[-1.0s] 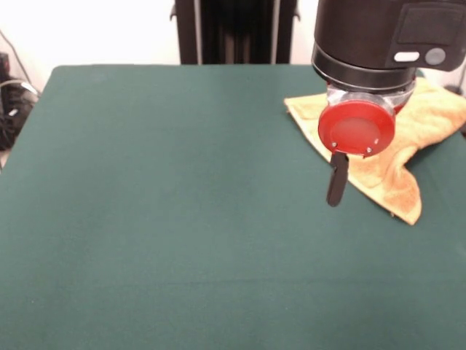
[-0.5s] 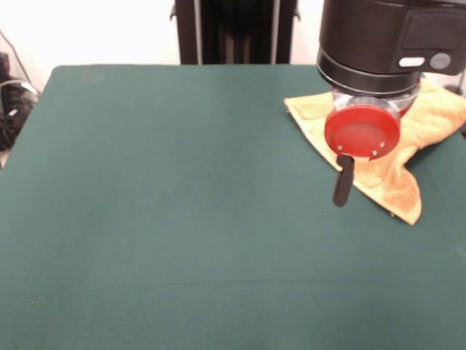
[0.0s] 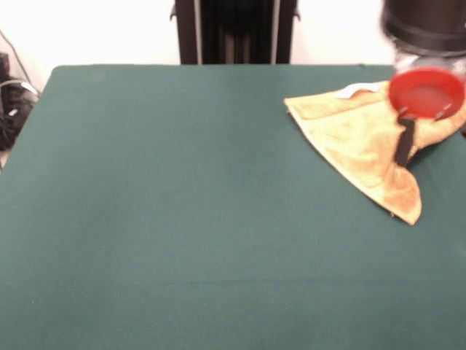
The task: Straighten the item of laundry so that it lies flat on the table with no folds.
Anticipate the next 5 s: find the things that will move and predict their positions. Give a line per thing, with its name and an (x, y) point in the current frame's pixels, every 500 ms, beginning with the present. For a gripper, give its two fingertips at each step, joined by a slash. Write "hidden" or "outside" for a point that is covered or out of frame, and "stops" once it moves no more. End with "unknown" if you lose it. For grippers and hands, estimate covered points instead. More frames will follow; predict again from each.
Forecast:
gripper: (407, 161)/(410, 130) (456, 120)/(456, 90) (341, 117)/(343, 87) (332, 162)/(336, 134) (354, 168)/(359, 140) (259, 97)/(274, 74) (254, 56)/(270, 35) (285, 64)/(299, 44) (278, 79)/(293, 61) (282, 84)/(296, 66) (239, 115)/(244, 96)

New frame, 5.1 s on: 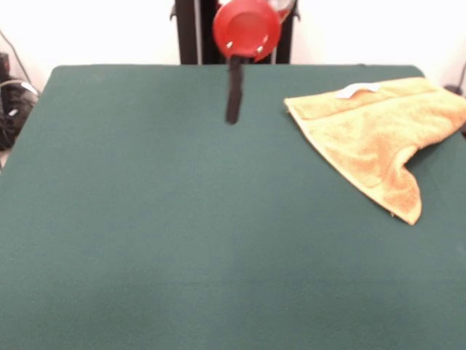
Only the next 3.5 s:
gripper: (230, 123)/(230, 104) (216, 155)/(196, 137) (281, 151)/(254, 135) (421, 106)/(381, 95) (414, 94)/(378, 83) (361, 99)/(334, 85) (354, 57)/(330, 44) (335, 4)/outside

